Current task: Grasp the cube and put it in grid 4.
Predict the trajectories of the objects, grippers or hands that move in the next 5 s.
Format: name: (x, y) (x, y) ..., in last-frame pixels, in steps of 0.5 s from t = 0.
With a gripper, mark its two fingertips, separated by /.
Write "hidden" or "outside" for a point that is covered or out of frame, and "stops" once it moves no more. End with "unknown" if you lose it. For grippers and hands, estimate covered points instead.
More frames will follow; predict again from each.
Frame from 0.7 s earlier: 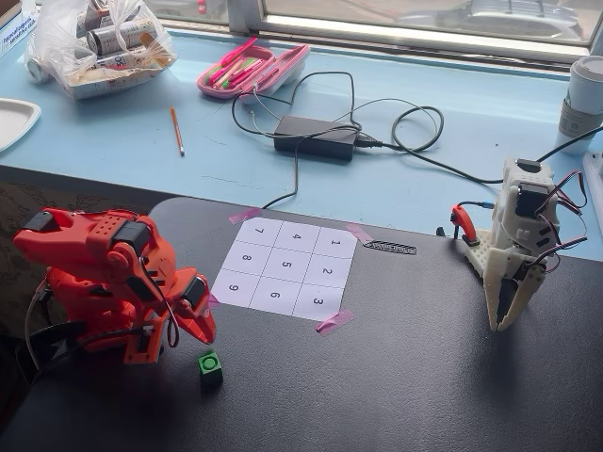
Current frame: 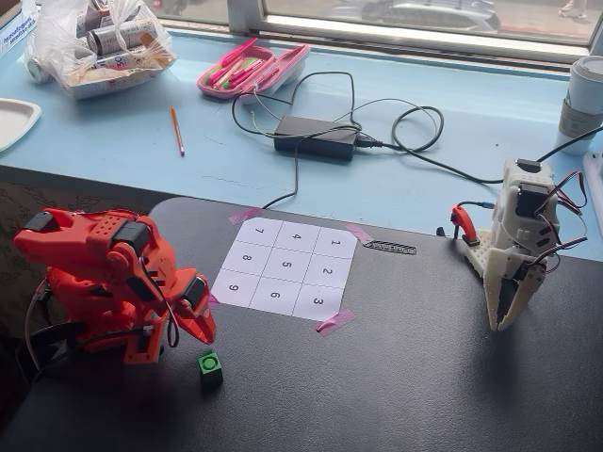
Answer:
green cube: (210, 368) (210, 368) (210, 368) (210, 368) (210, 368) (210, 368) (210, 368) (212, 364) (216, 355) (256, 306) (280, 277)
left gripper: (213, 343)/(208, 344) (213, 343)/(208, 344) (213, 343)/(208, 344) (215, 343)/(210, 344) (234, 335)/(212, 336) (233, 351)/(203, 343) (223, 372)/(196, 356) (219, 377)/(196, 362) (215, 370)/(201, 362) (264, 318)/(244, 314) (302, 259)/(279, 258)

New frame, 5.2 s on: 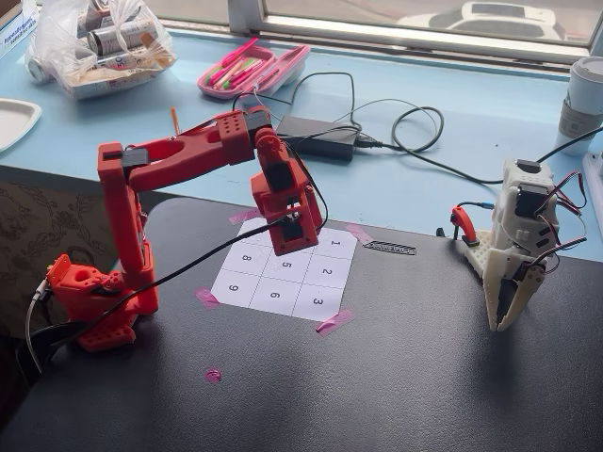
green cube: hidden hidden (294, 218) (294, 224) (295, 229) stops
left gripper: (310, 232)/(288, 231) (313, 224)/(291, 222) (306, 223)/(285, 221) (314, 203)/(292, 202) (322, 183)/(299, 182) (323, 180)/(301, 179) (293, 240)/(278, 241) (264, 301)/(255, 302) (236, 338)/(232, 339) (227, 339)/(222, 340) (227, 339)/(222, 340)

